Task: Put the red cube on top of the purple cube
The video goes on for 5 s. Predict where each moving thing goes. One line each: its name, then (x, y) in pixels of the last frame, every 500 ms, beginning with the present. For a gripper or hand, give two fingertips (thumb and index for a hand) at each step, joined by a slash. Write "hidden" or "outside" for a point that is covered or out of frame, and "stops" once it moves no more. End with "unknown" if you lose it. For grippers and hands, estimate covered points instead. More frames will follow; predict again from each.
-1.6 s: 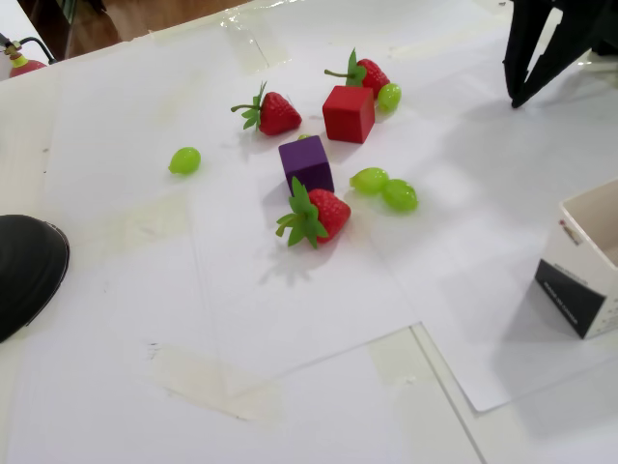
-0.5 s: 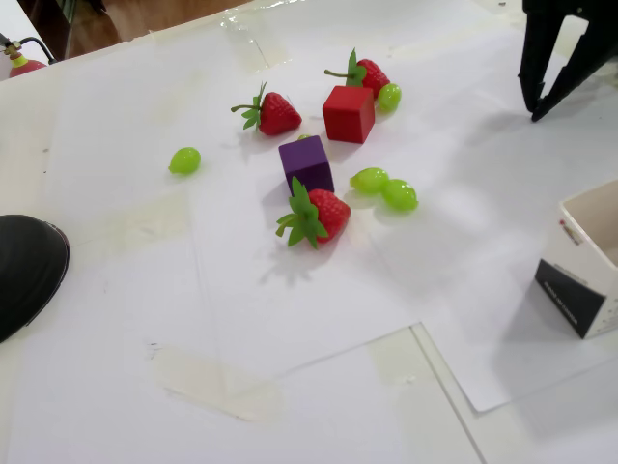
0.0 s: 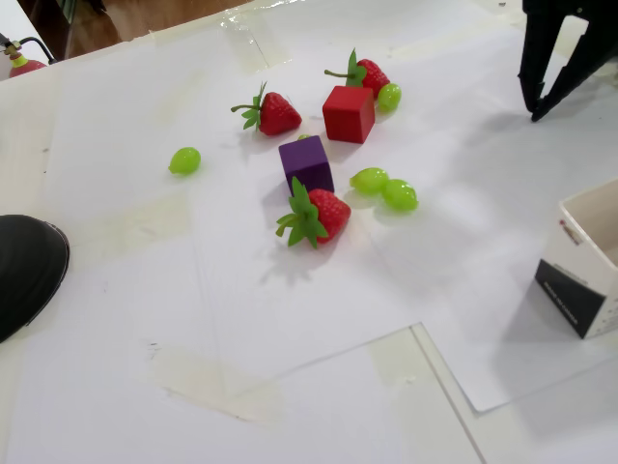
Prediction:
black gripper: (531, 113)/(534, 120) outside outside outside (414, 4)/(417, 9) (394, 19)/(398, 24) (373, 34)/(379, 40) (361, 53)/(367, 59) (345, 67)/(364, 70) (320, 75)/(367, 77) (318, 100)/(383, 103)

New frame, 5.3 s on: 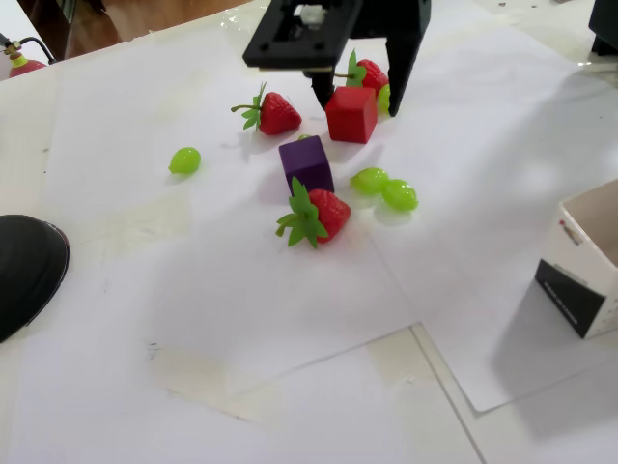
red cube: (351, 115) (351, 115) (351, 115) (349, 112) (355, 100) (343, 74) (311, 53) (296, 63) (295, 87) (294, 111) (292, 127)
black gripper: (327, 113)/(393, 116) (327, 119)/(387, 123) (327, 121)/(385, 125) (327, 111)/(374, 125) (333, 91)/(382, 114) (326, 60)/(373, 95) (301, 31)/(343, 81) (287, 37)/(327, 92) (286, 63)/(325, 114) (285, 89)/(323, 136) (283, 105)/(321, 151)

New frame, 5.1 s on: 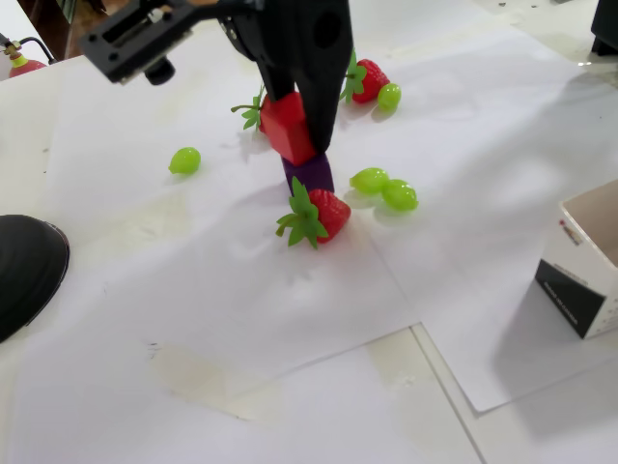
red cube: (292, 129) (288, 138) (289, 138) (289, 138) (289, 138) (289, 138) (289, 138) (289, 138) (289, 138) (289, 138) (449, 162)
black gripper: (283, 106)/(321, 153) (276, 114)/(318, 161) (258, 110)/(317, 163) (273, 93)/(335, 153) (275, 12)/(351, 72) (435, 11)/(466, 25) (467, 25)/(474, 33) (475, 39)/(477, 46) (478, 52)/(479, 59) (480, 65)/(481, 72) (481, 59)/(482, 67)
human hand: outside outside outside outside outside outside outside outside outside (349, 106)/(230, 75) (332, 140)/(247, 110)

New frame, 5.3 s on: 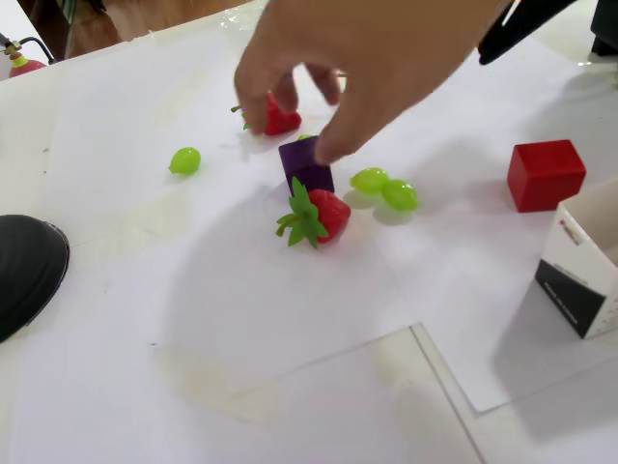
red cube: (546, 176) (546, 176) (546, 176) (546, 176) (546, 176) (546, 176) (546, 176) (546, 176) (546, 176) (544, 161) (542, 146)
purple cube: (306, 168) (344, 150) (375, 136) stops
black gripper: (481, 56)/(483, 64) (487, 59)/(489, 66) (498, 56)/(501, 64) (529, 31)/(533, 40) (569, 41)/(577, 51) (598, 104)/(608, 112) (576, 128)/(587, 133) (507, 134)/(568, 124) (491, 162)/(585, 149) (495, 154)/(582, 141) (499, 146)/(579, 134)

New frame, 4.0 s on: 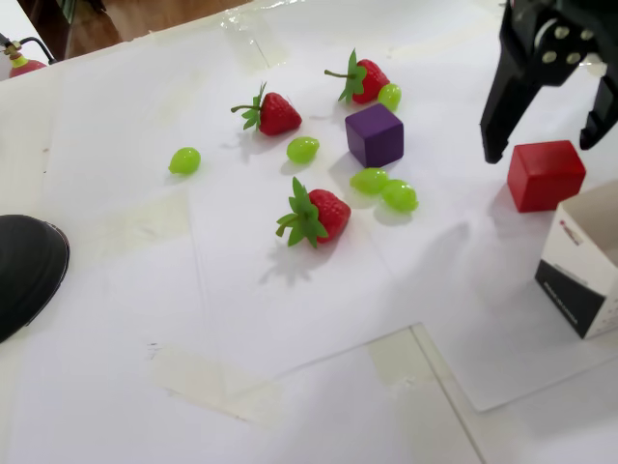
red cube: (546, 176) (544, 161) (542, 146) (541, 131) (474, 112) (423, 114) (387, 94) (376, 83) (372, 87) (370, 100) (366, 101)
black gripper: (491, 162)/(585, 149) (495, 154)/(582, 141) (499, 146)/(579, 134) (503, 138)/(576, 127) (441, 112)/(503, 119) (396, 100)/(451, 125) (366, 73)/(412, 107) (357, 61)/(398, 97) (354, 66)/(392, 101) (351, 80)/(390, 115) (348, 82)/(386, 116)

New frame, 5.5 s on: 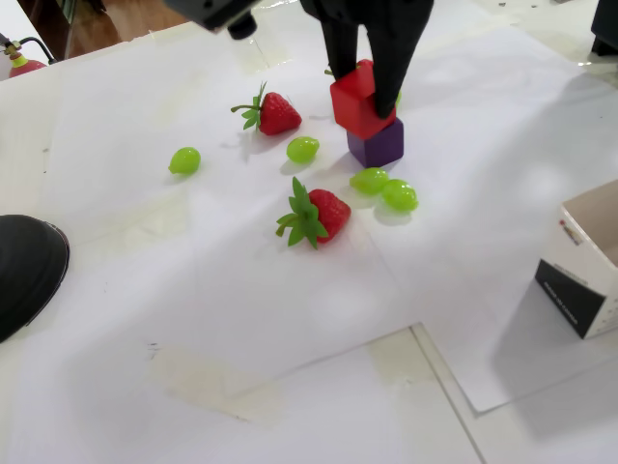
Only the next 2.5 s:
red cube: (363, 102) (373, 97) (382, 93) stops
black gripper: (345, 83)/(382, 117) (350, 84)/(390, 116) (354, 85)/(397, 115) (336, 92)/(388, 125) (322, 81)/(385, 128) (314, 51)/(383, 100)

